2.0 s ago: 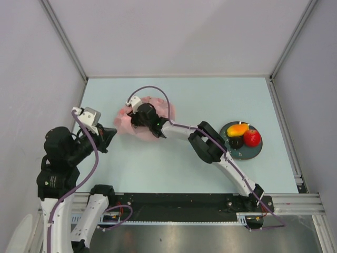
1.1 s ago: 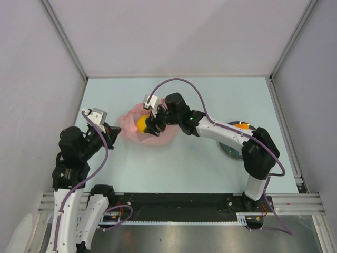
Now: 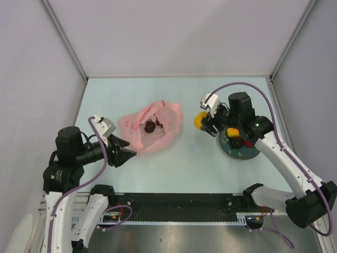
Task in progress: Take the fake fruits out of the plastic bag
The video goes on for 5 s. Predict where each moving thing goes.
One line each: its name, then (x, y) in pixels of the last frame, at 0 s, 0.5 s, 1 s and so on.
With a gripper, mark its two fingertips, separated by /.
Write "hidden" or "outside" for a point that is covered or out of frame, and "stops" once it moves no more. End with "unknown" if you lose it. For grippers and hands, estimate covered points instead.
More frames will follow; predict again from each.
pink plastic bag: (152, 127) (154, 129) (154, 129) (154, 129) (154, 129) (154, 129) (153, 130) (154, 122) (154, 111) (151, 125) (147, 130)
yellow lemon: (202, 121) (217, 129) (223, 136) (226, 138) (227, 138) (229, 138) (229, 138) (229, 138) (229, 138) (229, 138) hidden
dark brown round fruit: (150, 126) (149, 127) (149, 127) (149, 127) (149, 127) (149, 127) (149, 127) (150, 126) (154, 114) (148, 128) (148, 130)
glossy dark plum: (236, 142) (236, 142) (237, 143) (239, 144) (239, 144) (240, 145) (241, 147) hidden (241, 147) hidden hidden
robot's left gripper: (130, 143)/(136, 152) (144, 142)/(144, 142) (142, 139)/(142, 139) (142, 138)/(142, 138) (142, 138)/(142, 138) (141, 137)/(141, 137) (140, 137)/(140, 137) (141, 109)/(141, 109) (140, 90)/(140, 90) (136, 126)/(136, 126) (131, 133)/(131, 133)
robot's right gripper: (202, 127)/(208, 115) (221, 131)/(228, 120) (222, 140)/(229, 130) (225, 142)/(231, 132) (225, 142)/(231, 132) (214, 138)/(224, 123) (178, 116)/(189, 102) (166, 85)/(166, 85) (166, 98)/(178, 87) (153, 117)/(153, 117) (155, 141)/(157, 138)

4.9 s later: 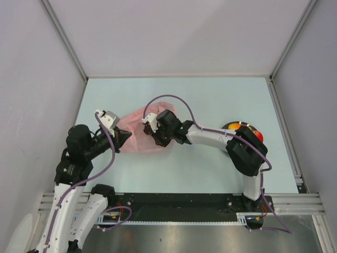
dark brown round fruit: (148, 130) hidden hidden hidden hidden hidden hidden hidden hidden hidden (250, 151)
robot's left gripper: (131, 132)/(131, 132) (132, 134)/(132, 134) (132, 132)/(132, 132) (133, 123)/(133, 123) (135, 119)/(135, 119) (136, 118)/(136, 118) (136, 118)/(136, 118) (135, 119)/(135, 119) stops
robot's right gripper: (157, 143)/(158, 142) (143, 133)/(151, 123) (146, 131)/(151, 124) (154, 135)/(154, 126) (224, 139)/(229, 130) (261, 159)/(268, 154) (249, 155)/(256, 150) (247, 154)/(254, 150) (244, 156)/(255, 151) (245, 159)/(260, 151) (225, 120)/(242, 108)

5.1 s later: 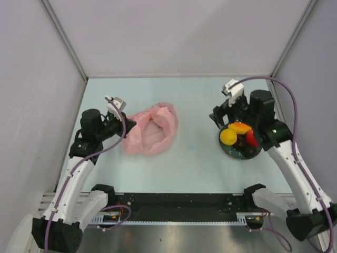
pink plastic bag: (151, 130) (150, 133) (154, 141) (157, 139) (154, 111) (162, 134) (162, 135) (162, 128) (160, 130) stops
robot's left gripper: (135, 122)/(135, 122) (130, 124)/(130, 124) (125, 132)/(125, 132) (129, 139)/(129, 139) (128, 79)/(128, 79) (140, 136)/(140, 136) (138, 132)/(138, 132) (135, 125)/(135, 125) (135, 123)/(135, 123) (134, 123)/(134, 123) (135, 130)/(135, 130)
robot's right gripper: (210, 115)/(225, 101) (148, 121)/(153, 114) (166, 153)/(172, 144) (165, 145)/(173, 132) (178, 87)/(193, 77) (184, 145)/(194, 132) (168, 133)/(174, 123) (159, 125)/(166, 112) (158, 135)/(157, 121) (157, 123)/(157, 123) (159, 115)/(159, 115)

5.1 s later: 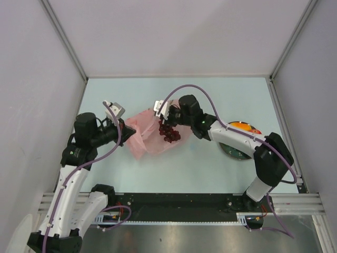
pink plastic bag: (158, 131) (161, 127) (163, 126) (165, 125) (165, 126) (165, 126) (165, 128) stops
bunch of dark red grapes: (169, 132) (174, 122) (173, 102) (173, 82) (218, 80) (227, 117) (239, 134) (234, 142) (234, 145) (236, 146) (238, 145)
robot's left gripper: (135, 130)/(135, 130) (131, 128)/(131, 128) (125, 76)/(125, 76) (139, 100)/(139, 100) (139, 101)/(139, 101) (140, 103)/(140, 103) (140, 104)/(140, 104) (141, 105)/(141, 105) stops
robot's right gripper: (159, 116)/(159, 116) (164, 108)/(164, 108) (172, 91)/(172, 91) (173, 55)/(173, 55) (226, 57)/(226, 57) (236, 102)/(236, 102) (233, 121)/(233, 121) (233, 125)/(233, 125) (233, 128)/(233, 128) (234, 132)/(234, 132) (237, 129)/(237, 129)

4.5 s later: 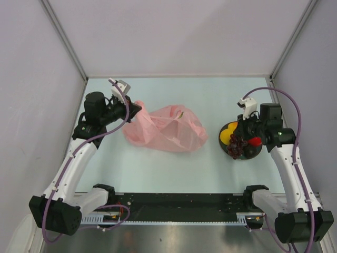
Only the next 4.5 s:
bunch of dark red grapes: (236, 145) (238, 145) (239, 144) (240, 143) (240, 142) (241, 141) stops
robot's left gripper: (141, 107)/(141, 107) (141, 107)/(141, 107) (141, 108)/(141, 108) (142, 108)/(142, 108) (142, 110)/(142, 110) (142, 110)/(142, 110) (143, 110)/(143, 110) (143, 111)/(143, 111) (136, 106)/(150, 115) (114, 88)/(132, 93)
robot's right gripper: (235, 132)/(235, 132) (237, 129)/(237, 129) (240, 126)/(240, 126) (243, 126)/(243, 126) (245, 127)/(245, 127) (246, 124)/(246, 124) (245, 120)/(250, 124) (247, 117)/(255, 121) (232, 99)/(250, 98) (223, 100)/(242, 97)

